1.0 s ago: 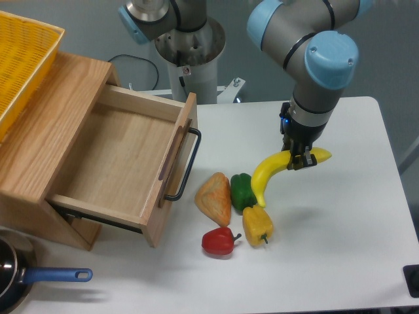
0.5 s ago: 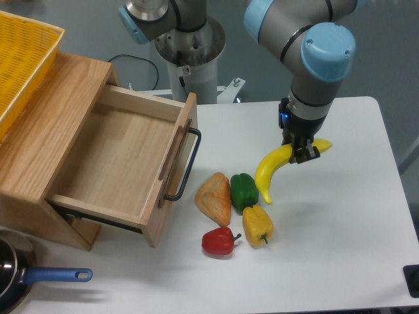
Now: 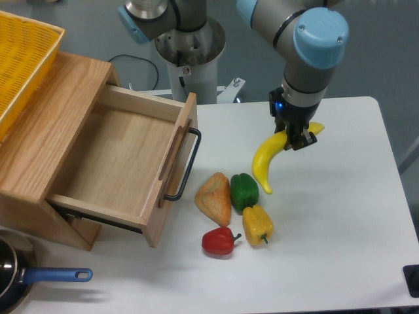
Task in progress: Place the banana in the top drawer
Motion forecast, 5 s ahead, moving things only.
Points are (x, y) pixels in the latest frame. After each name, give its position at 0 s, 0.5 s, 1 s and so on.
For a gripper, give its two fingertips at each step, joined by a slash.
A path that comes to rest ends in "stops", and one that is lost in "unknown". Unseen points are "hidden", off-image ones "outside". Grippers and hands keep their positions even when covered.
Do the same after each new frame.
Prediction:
yellow banana: (276, 148) (251, 141) (215, 132) (170, 129) (136, 131) (124, 136) (120, 137) (116, 137) (112, 139) (110, 141) (109, 142)
gripper: (285, 146)/(279, 137) (260, 137)/(253, 128) (226, 124)/(217, 115) (186, 117)/(177, 109) (150, 120)/(140, 112) (134, 130)/(124, 122) (134, 132)/(125, 123) (129, 134)/(120, 125) (119, 138)/(111, 129) (119, 139)/(111, 130) (117, 143)/(109, 134)

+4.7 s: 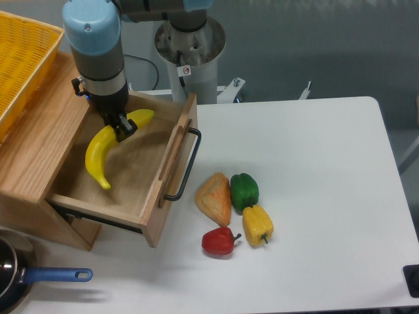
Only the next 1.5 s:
gripper: (119, 139)/(111, 130) (117, 143)/(109, 134) (119, 145)/(111, 135) (117, 149)/(106, 135)

